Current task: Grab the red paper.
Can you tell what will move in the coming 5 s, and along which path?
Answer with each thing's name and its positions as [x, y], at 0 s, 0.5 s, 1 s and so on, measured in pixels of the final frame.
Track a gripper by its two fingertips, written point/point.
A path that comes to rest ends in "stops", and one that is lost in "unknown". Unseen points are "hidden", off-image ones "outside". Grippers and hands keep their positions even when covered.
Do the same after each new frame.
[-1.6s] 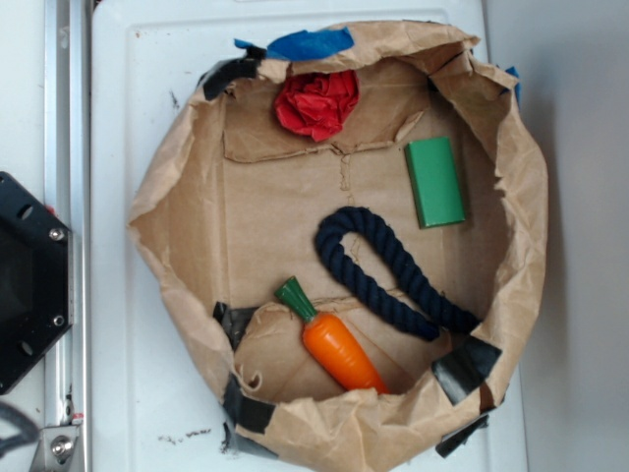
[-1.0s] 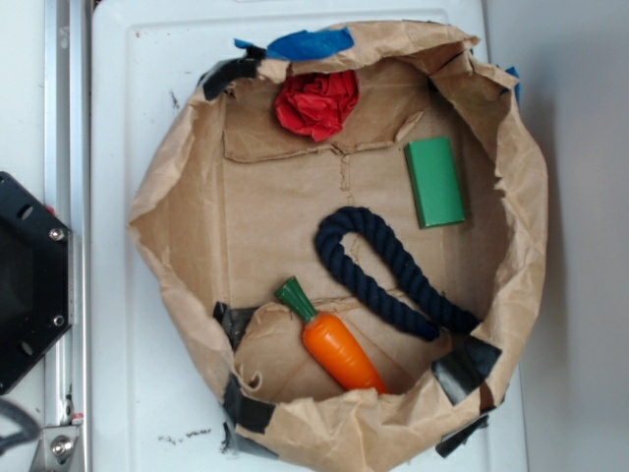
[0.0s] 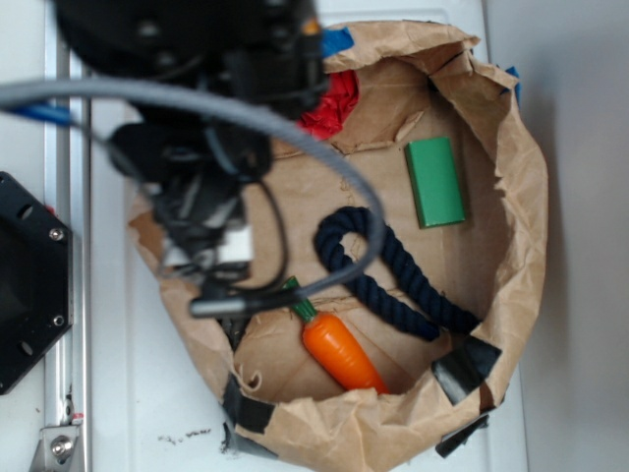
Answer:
robot's right gripper: [222, 97]/[231, 235] [280, 95]/[322, 218] [281, 97]/[323, 219] [292, 142]/[374, 234] [297, 155]/[392, 228] [311, 153]/[415, 210] [329, 154]/[431, 196] [329, 152]/[425, 186] [332, 148]/[431, 167] [283, 156]/[380, 169] [275, 167]/[371, 185]

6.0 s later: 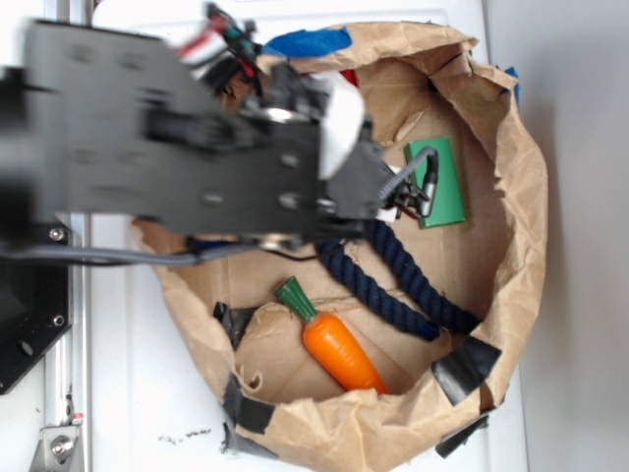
robot's right gripper: [276, 171]/[371, 188] [317, 178]/[412, 184] [334, 150]/[426, 153] [329, 148]/[419, 153] [350, 183]/[441, 190] [327, 211]/[417, 220] [299, 196]/[388, 206] [293, 164]/[382, 170] [298, 160]/[385, 167] [300, 158]/[387, 166] [292, 158]/[377, 167]

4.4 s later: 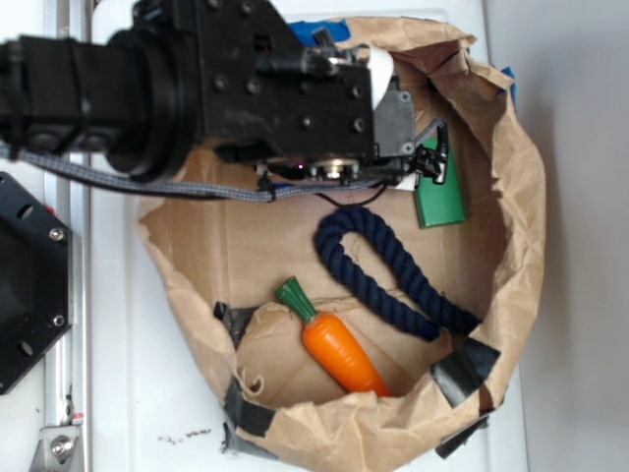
robot's right gripper: [299, 159]/[386, 167] [293, 158]/[378, 167] [289, 157]/[373, 166] [284, 149]/[368, 157] [282, 147]/[365, 155] [285, 148]/[366, 157] [283, 154]/[364, 161] [275, 165]/[359, 172] [277, 147]/[365, 155] [256, 123]/[345, 129] [257, 122]/[345, 128]

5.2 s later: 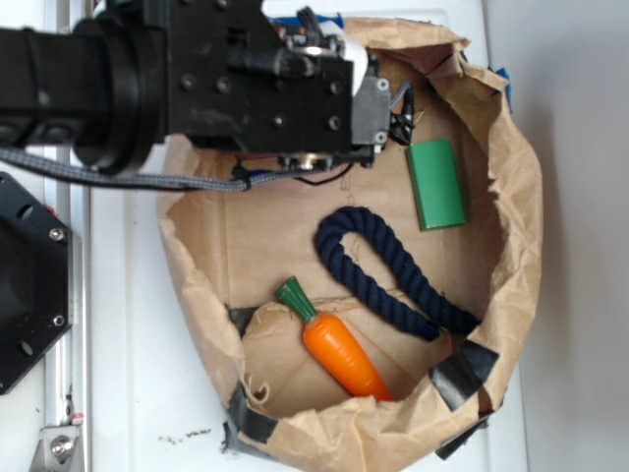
robot's right gripper: [263, 120]/[352, 127] [280, 116]/[364, 125] [297, 116]/[376, 124] [315, 119]/[364, 123] [325, 123]/[350, 125] [325, 129]/[349, 131] [307, 130]/[367, 135] [296, 119]/[381, 127] [296, 94]/[383, 100] [299, 87]/[384, 95] [302, 96]/[387, 104]

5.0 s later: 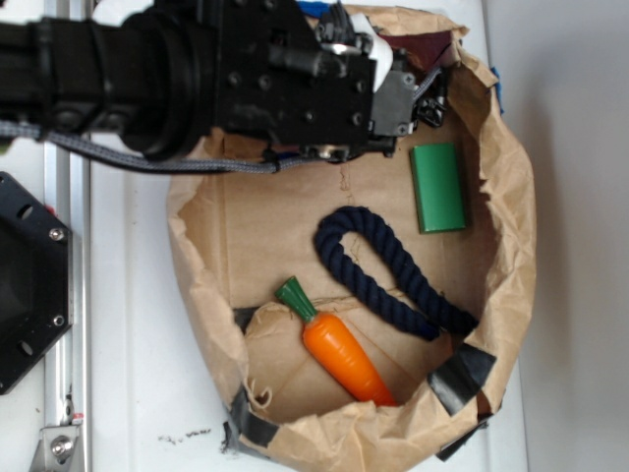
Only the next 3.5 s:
robot's right gripper: [302, 96]/[387, 104] [307, 95]/[390, 105] [306, 89]/[388, 100] [310, 87]/[387, 98] [325, 90]/[374, 96] [327, 94]/[371, 99] [342, 103]/[384, 111] [388, 150]/[429, 169]

